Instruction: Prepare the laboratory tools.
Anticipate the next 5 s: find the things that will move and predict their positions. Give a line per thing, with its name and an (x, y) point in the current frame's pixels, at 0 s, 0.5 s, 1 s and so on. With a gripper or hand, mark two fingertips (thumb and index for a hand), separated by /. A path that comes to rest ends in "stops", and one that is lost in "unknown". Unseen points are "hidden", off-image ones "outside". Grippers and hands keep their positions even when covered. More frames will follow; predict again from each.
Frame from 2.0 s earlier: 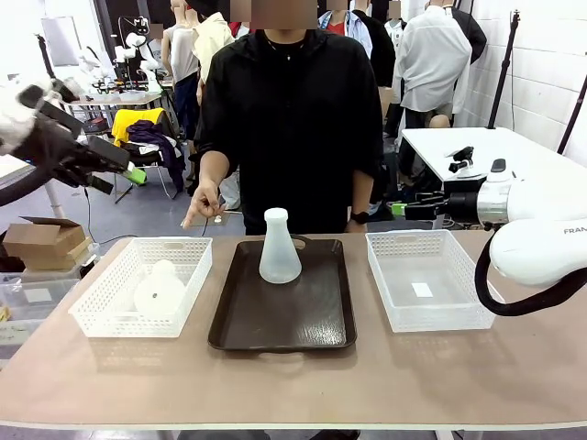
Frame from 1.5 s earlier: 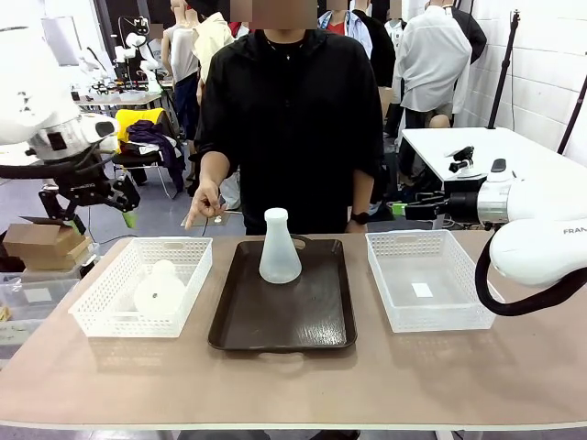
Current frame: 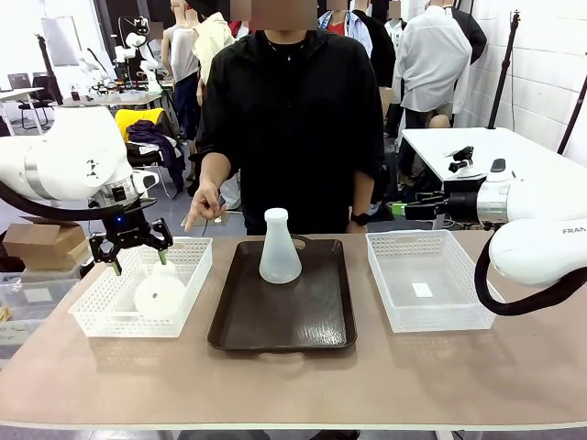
hand on the left: (218, 214)/(185, 230) (218, 214)/(187, 230) (220, 214)/(189, 230) (221, 214)/(190, 231) (221, 214)/(191, 232) (220, 214)/(189, 232) (218, 214)/(188, 231) (218, 213)/(187, 231) (217, 213)/(186, 231) (273, 207)/(260, 226) (298, 207)/(294, 230)
hand on the right: (347, 243)/(351, 256) (348, 243)/(352, 256) (349, 242)/(353, 255) (349, 242)/(354, 255) (349, 242)/(354, 255) (348, 242)/(352, 255) (346, 241)/(350, 254) (345, 240)/(349, 253) (345, 240)/(349, 253) (346, 242)/(350, 255) (361, 241)/(366, 253)
robot's left gripper: (163, 264)/(121, 273) (167, 256)/(126, 267) (173, 268)/(135, 277) (175, 271)/(138, 281) (179, 271)/(143, 283) (176, 275)/(153, 283) (171, 275)/(151, 281) stops

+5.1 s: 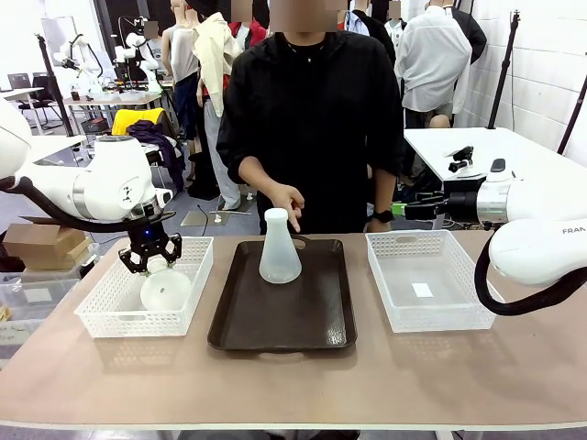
large translucent conical flask: (165, 286) (165, 286) (165, 286) (163, 283) (155, 266) (172, 221) (169, 217) (165, 213) (180, 217) (222, 234) (259, 250)
hand on the left: (302, 207)/(299, 231) (303, 206)/(300, 230) (295, 203)/(291, 228) (289, 203)/(283, 226) stops
hand on the right: (365, 240)/(370, 253) (366, 242)/(371, 255) (359, 241)/(364, 254) (353, 241)/(357, 254) stops
robot's left gripper: (171, 275)/(151, 281) (171, 275)/(151, 281) (171, 275)/(151, 281) (170, 273)/(150, 280) (168, 244)/(148, 250) (196, 191)/(179, 198) (183, 156)/(175, 165) (191, 176)/(192, 180) (197, 178)/(199, 181) (246, 209)/(254, 199) (268, 222)/(275, 209)

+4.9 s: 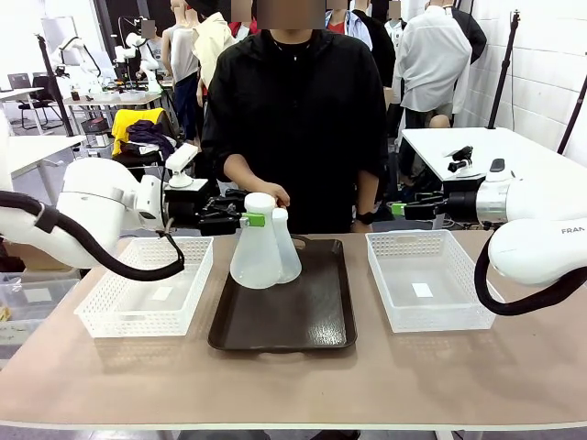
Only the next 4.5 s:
large translucent conical flask: (257, 247) (266, 264) (275, 282) (278, 288) (280, 292) stops
robot's left gripper: (265, 221)/(272, 208) (283, 239)/(291, 227) (286, 261)/(295, 247) (282, 262)/(291, 250) (277, 262)/(290, 244) (271, 264)/(288, 243) (269, 270)/(287, 252) stops

